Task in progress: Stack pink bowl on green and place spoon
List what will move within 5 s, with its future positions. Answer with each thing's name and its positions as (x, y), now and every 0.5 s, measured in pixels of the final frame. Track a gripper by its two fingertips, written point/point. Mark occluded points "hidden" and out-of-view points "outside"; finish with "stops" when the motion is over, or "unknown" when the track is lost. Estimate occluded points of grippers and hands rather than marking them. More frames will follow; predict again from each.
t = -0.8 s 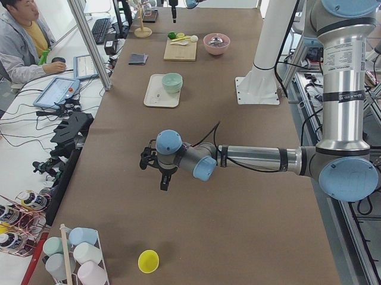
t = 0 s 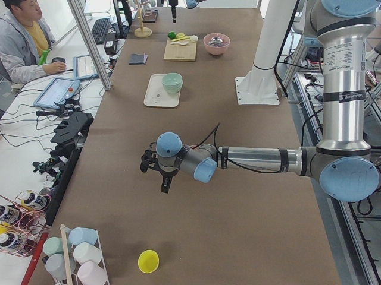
small pink bowl: hidden hidden hidden (195, 161) (195, 161) (195, 161) hidden hidden hidden (171, 74) (171, 76)
left gripper: (165, 192)/(166, 189) (166, 191)/(167, 188) (170, 189)/(171, 186) (180, 183)/(181, 180) (188, 177)/(189, 174) (192, 174)/(193, 170) (181, 153)/(183, 150) (177, 125)/(178, 122) (173, 97)/(174, 94) (171, 81)/(171, 78) (171, 83)/(171, 80)
right gripper: (174, 23)/(174, 21) (174, 24)/(174, 22) (174, 25)/(174, 23) (175, 29)/(175, 27) (175, 30)/(175, 29) (176, 32)/(176, 30) (175, 37)/(175, 35) (177, 40)/(177, 38) (178, 43)/(178, 41) (178, 45)/(178, 43) (174, 46)/(174, 44)

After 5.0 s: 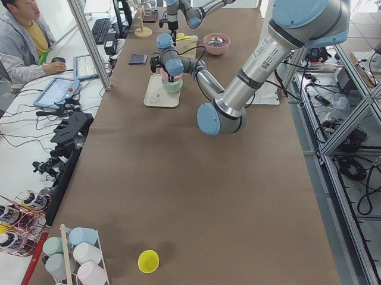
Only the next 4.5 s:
left gripper: (171, 83)/(171, 80) (171, 90)/(172, 87) (170, 100)/(171, 97) (171, 123)/(172, 120) (173, 148)/(174, 145) (174, 173)/(175, 170) (173, 179)/(174, 176) (172, 179)/(173, 176) stops
right gripper: (174, 46)/(174, 44) (169, 57)/(169, 55) (170, 67)/(170, 65) (172, 58)/(172, 56) (173, 43)/(173, 42) (175, 29)/(175, 27) (177, 24)/(177, 23) stops

